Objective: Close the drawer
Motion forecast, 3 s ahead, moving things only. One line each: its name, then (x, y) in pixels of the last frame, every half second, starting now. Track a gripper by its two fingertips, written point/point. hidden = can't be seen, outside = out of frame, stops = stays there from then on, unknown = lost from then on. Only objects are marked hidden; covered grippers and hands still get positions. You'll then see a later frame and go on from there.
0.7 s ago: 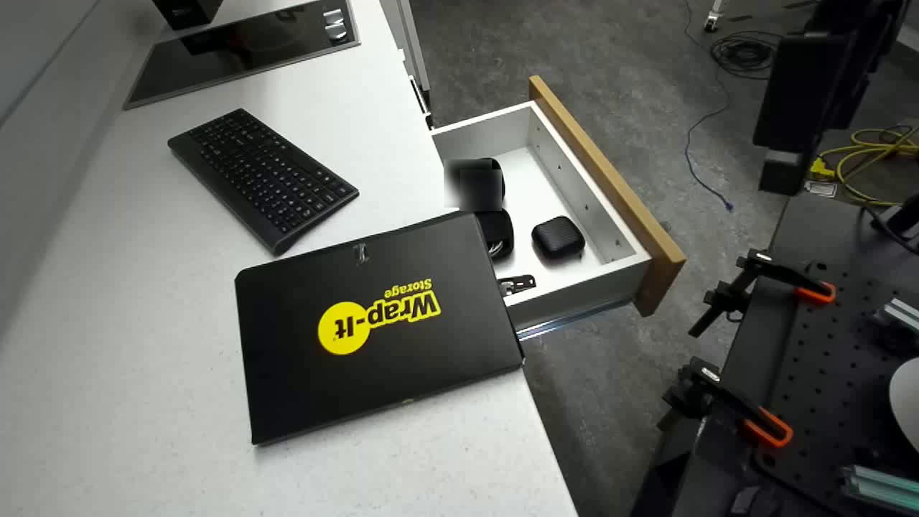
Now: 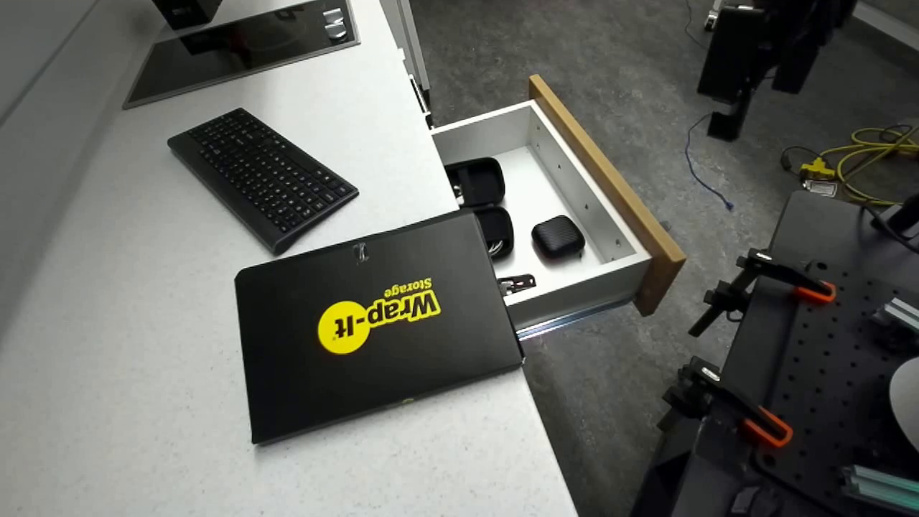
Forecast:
white drawer with wooden front: (557, 208) (557, 208) (557, 208) (557, 208) (542, 212) (495, 224) (459, 233)
black robot gripper: (721, 138)/(784, 92) (694, 106)/(761, 73) (665, 93)/(732, 73) (629, 118)/(690, 106) (582, 151)/(637, 143) (533, 169)/(586, 162) (507, 177)/(559, 167)

